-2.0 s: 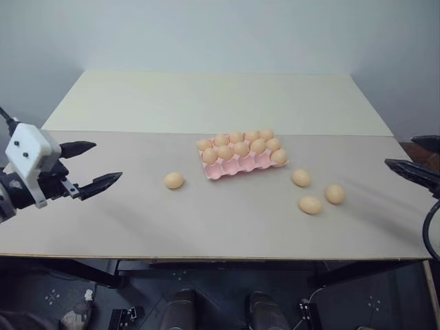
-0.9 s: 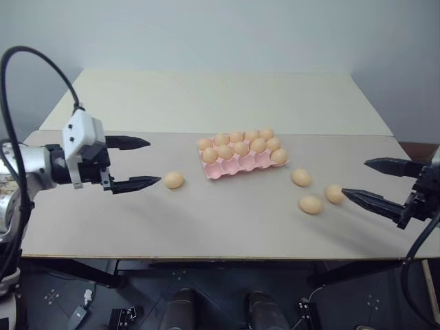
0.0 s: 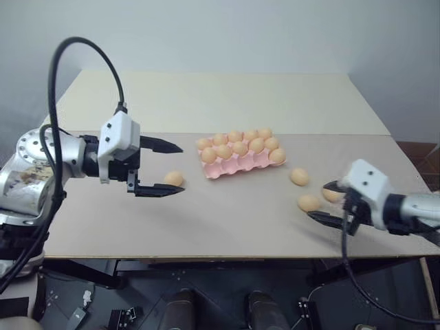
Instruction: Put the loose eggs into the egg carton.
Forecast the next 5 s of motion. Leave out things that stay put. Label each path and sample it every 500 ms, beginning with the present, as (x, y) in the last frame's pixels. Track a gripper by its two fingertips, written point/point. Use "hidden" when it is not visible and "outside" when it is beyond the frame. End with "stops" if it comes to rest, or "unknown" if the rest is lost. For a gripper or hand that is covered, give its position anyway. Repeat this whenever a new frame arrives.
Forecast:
light brown egg: (310, 204) (310, 204) (307, 202) (298, 192) (267, 153) (256, 153) (258, 154) stops
left gripper: (184, 151)/(186, 189) (182, 157)/(184, 194) (178, 159)/(181, 197) (163, 169)/(168, 203) (149, 172)/(159, 206) (154, 171)/(164, 206) (155, 170)/(164, 205) (155, 168)/(165, 204) (156, 168)/(165, 203) (158, 166)/(167, 201) (159, 164)/(169, 198)
right gripper: (322, 186)/(307, 214) (314, 190)/(298, 212) (313, 193)/(297, 214) (302, 185)/(291, 197) (272, 146)/(259, 159) (259, 146)/(248, 158) (262, 146)/(251, 159) (262, 145)/(251, 159) (263, 143)/(251, 159) (269, 145)/(253, 164) (280, 145)/(261, 168)

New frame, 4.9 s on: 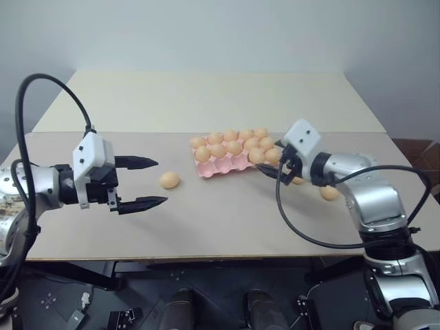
light brown egg: (332, 192) (332, 192) (332, 192) (332, 192) (332, 192) (332, 192) (332, 192) (330, 173) (271, 151) (241, 147) (239, 155)
left gripper: (159, 164)/(168, 198) (162, 163)/(171, 198) (166, 162)/(174, 198) (175, 160)/(180, 197) (192, 160)/(193, 198) (203, 161)/(201, 200) (201, 163)/(199, 201) (177, 168)/(182, 203) (164, 174)/(174, 207) stops
right gripper: (274, 143)/(255, 166) (304, 152)/(284, 178) (342, 161)/(320, 190) (380, 167)/(355, 197) (376, 167)/(350, 189) (351, 171)/(326, 187) (339, 181)/(316, 193) (333, 170)/(311, 178) (279, 149)/(260, 156) (249, 144)/(230, 151) (246, 150)/(226, 158)

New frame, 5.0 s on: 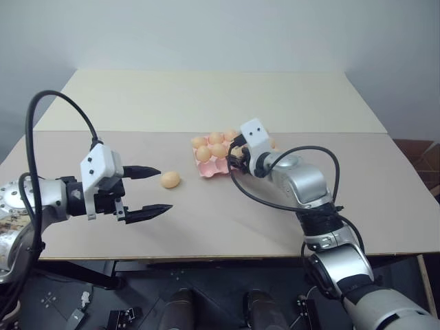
light brown egg: hidden hidden (298, 175) (298, 175) (298, 175) (298, 175) (298, 175) (293, 169) (267, 153) (230, 157) (224, 161)
left gripper: (162, 172)/(173, 206) (160, 168)/(173, 202) (161, 164)/(173, 198) (168, 160)/(178, 195) (176, 158)/(185, 194) (180, 158)/(188, 194) (177, 160)/(186, 195) (168, 168)/(178, 201) (150, 174)/(162, 207) (146, 177)/(160, 209) (144, 177)/(159, 208)
right gripper: (246, 150)/(226, 158) (267, 140)/(245, 155) (315, 138)/(292, 163) (374, 147)/(350, 180) (368, 150)/(342, 176) (324, 152)/(300, 168) (307, 162)/(285, 175) (300, 161)/(281, 173) (274, 145)/(258, 156) (234, 149)/(218, 158) (226, 142)/(206, 153)

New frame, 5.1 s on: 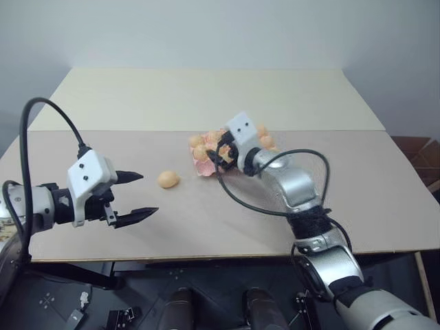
light brown egg: (171, 179) (171, 179) (171, 179) (171, 179) (171, 179) (172, 180) (179, 180) (191, 174) (203, 168) (210, 166) (209, 167)
left gripper: (144, 177)/(159, 208) (135, 171)/(154, 202) (130, 169)/(149, 199) (129, 171)/(150, 197) (154, 168)/(172, 190) (167, 173)/(182, 194) (175, 175)/(185, 186) (187, 168)/(196, 180) (198, 161)/(208, 175) (196, 154)/(209, 173) (155, 144)/(177, 162)
right gripper: (226, 140)/(206, 152) (302, 117)/(283, 146) (336, 140)/(321, 171) (333, 144)/(322, 181) (325, 143)/(315, 183) (319, 144)/(309, 185) (319, 146)/(309, 187) (322, 146)/(311, 187) (324, 146)/(314, 186) (325, 146)/(314, 186) (322, 146)/(310, 185)

